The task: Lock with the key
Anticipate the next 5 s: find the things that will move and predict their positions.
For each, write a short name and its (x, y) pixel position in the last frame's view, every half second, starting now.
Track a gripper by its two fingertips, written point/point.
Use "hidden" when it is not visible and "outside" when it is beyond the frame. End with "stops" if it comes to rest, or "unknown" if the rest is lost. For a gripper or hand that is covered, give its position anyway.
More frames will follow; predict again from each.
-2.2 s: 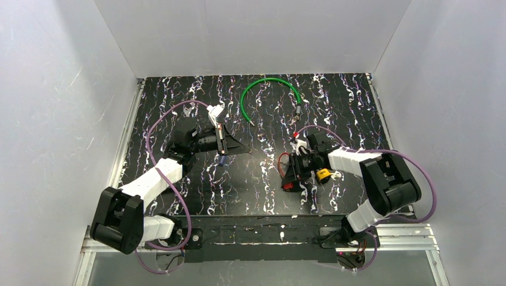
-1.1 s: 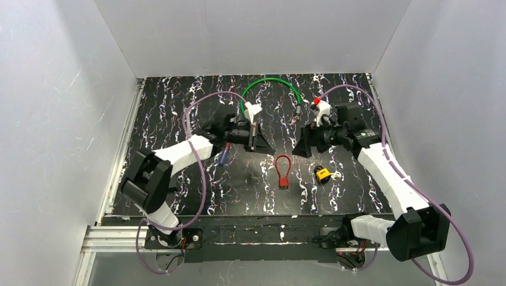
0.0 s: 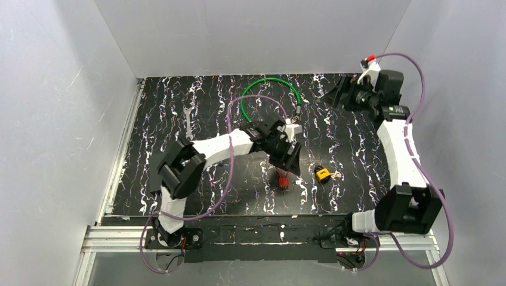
green cable lock: (271, 100) (271, 100) (271, 100) (271, 100) (269, 100) (266, 99) (268, 89) (268, 81) (263, 82) (256, 93) (250, 104)
small metal keys: (295, 119) (295, 119) (295, 119) (295, 119) (293, 120) (293, 118) (296, 105) (300, 93) (301, 95) (298, 106) (290, 120)
left gripper: (297, 175)/(300, 172) (263, 157)/(264, 154) (241, 146)/(241, 143) (239, 147)/(239, 144) (238, 146)/(238, 143) (235, 138)/(235, 134) (228, 122)/(228, 119) (221, 105)/(221, 102) (223, 84)/(222, 81) (228, 79)/(228, 76) (224, 86)/(223, 83)
right gripper: (321, 97)/(329, 104) (304, 96)/(313, 99) (294, 96)/(303, 97) (294, 99)/(302, 100) (294, 101)/(299, 102) (294, 95)/(298, 97) (293, 78)/(296, 81) (292, 63)/(295, 66) (290, 61)/(293, 64) (285, 72)/(288, 75) (279, 90)/(282, 93)

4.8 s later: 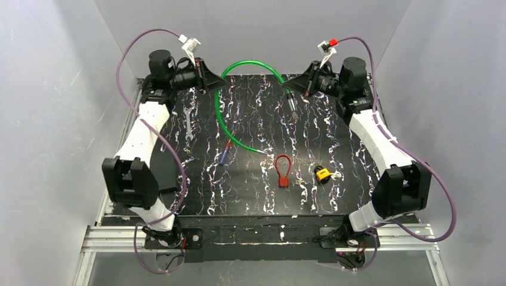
green cable lock: (254, 101) (244, 109) (242, 110) (242, 112) (242, 114) (242, 115) (243, 115) (248, 85) (248, 69) (249, 68) (249, 74)
small metal keys: (295, 117) (284, 125) (282, 125) (281, 125) (281, 127) (281, 126) (278, 122) (279, 107) (278, 98) (278, 98) (276, 102)
left gripper: (227, 85)/(226, 81) (219, 89)/(219, 86) (218, 91)/(218, 88) (219, 93)/(219, 90) (220, 95)/(220, 92) (220, 96)/(220, 92) (222, 106)/(221, 103) (233, 125)/(232, 121) (239, 127)/(237, 123) (232, 145)/(225, 128) (231, 145)/(222, 123)
right gripper: (282, 84)/(285, 87) (275, 99)/(279, 102) (269, 100)/(274, 103) (269, 96)/(274, 101) (268, 95)/(273, 100) (267, 94)/(273, 98) (266, 89)/(271, 93) (274, 70)/(277, 74) (277, 60)/(280, 64) (277, 59)/(280, 63) (274, 63)/(277, 67)

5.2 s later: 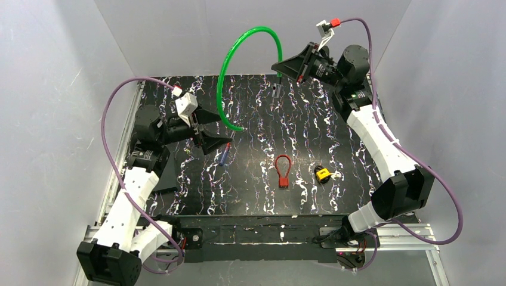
green cable lock: (249, 77) (251, 79) (253, 79) (259, 85) (267, 95) (265, 84) (267, 64) stops
small metal keys: (275, 104) (274, 105) (274, 105) (274, 103) (276, 106) (277, 112) (276, 116) (272, 119) stops
left gripper: (232, 140)/(222, 118) (237, 140)/(231, 121) (243, 141)/(242, 130) (254, 149)/(254, 145) (261, 159)/(261, 155) (260, 144)/(259, 140) (266, 110)/(265, 106) (268, 103)/(266, 99) stops
right gripper: (271, 66)/(274, 70) (270, 66)/(274, 70) (270, 66)/(274, 69) (270, 64)/(274, 67) (271, 68)/(274, 72) (273, 75)/(276, 78) (274, 79)/(277, 83) (271, 81)/(274, 85) stops

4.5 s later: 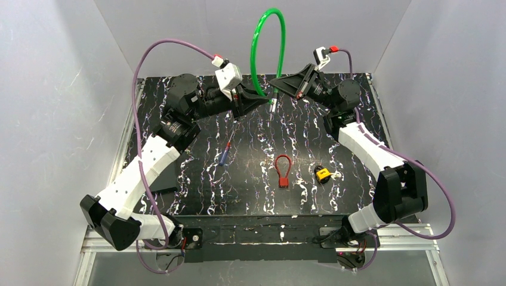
left gripper: (269, 101)/(267, 97) (268, 104)/(267, 100) (268, 106)/(267, 102) (268, 111)/(266, 107) (266, 119)/(265, 115) (265, 127)/(265, 123) (267, 130)/(267, 127) (269, 124)/(268, 121) (268, 124)/(268, 120) (269, 125)/(268, 121) (271, 120)/(269, 115)

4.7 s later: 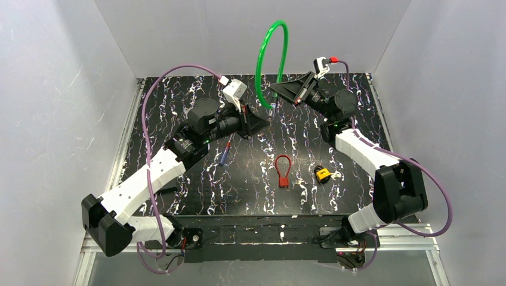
left gripper: (270, 125)/(269, 122) (272, 118)/(269, 111) (274, 111)/(269, 101) (274, 104)/(269, 94) (273, 99)/(270, 94) (271, 103)/(269, 98) (271, 102)/(269, 97) (269, 109)/(267, 103) (269, 124)/(267, 118) (273, 129)/(272, 125) (273, 126)/(272, 123)

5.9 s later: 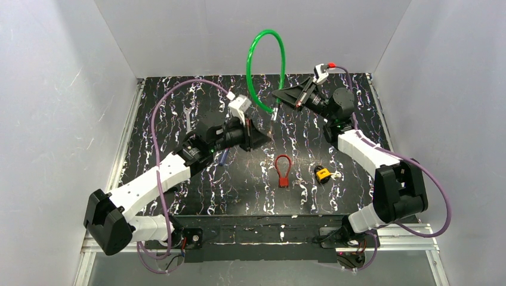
green cable lock: (266, 74) (283, 65) (259, 95) (239, 158) (240, 194) (237, 181) (232, 156) (230, 157) (228, 160) stops
small metal keys: (271, 136) (265, 157) (227, 139) (197, 133) (190, 132) (184, 126) (183, 125) (183, 125) (185, 130) (201, 146) (217, 153)
blue and red screwdriver: (227, 150) (227, 150) (227, 150) (227, 150) (227, 150) (227, 147) (229, 130) (233, 121) (234, 115) stops
left gripper: (272, 141)/(271, 137) (265, 159)/(264, 156) (227, 139)/(227, 137) (197, 131)/(197, 129) (190, 130)/(189, 128) (184, 126)/(183, 124) (183, 125)/(182, 122) (183, 125)/(182, 123) (185, 129)/(184, 127) (201, 143)/(201, 141) (217, 152)/(219, 149)
right gripper: (272, 92)/(275, 96) (286, 84)/(289, 88) (279, 106)/(282, 109) (256, 149)/(261, 151) (254, 176)/(259, 174) (255, 171)/(259, 168) (251, 154)/(256, 152) (249, 161)/(255, 159) (245, 173)/(254, 170) (252, 161)/(263, 159) (269, 136)/(277, 139)

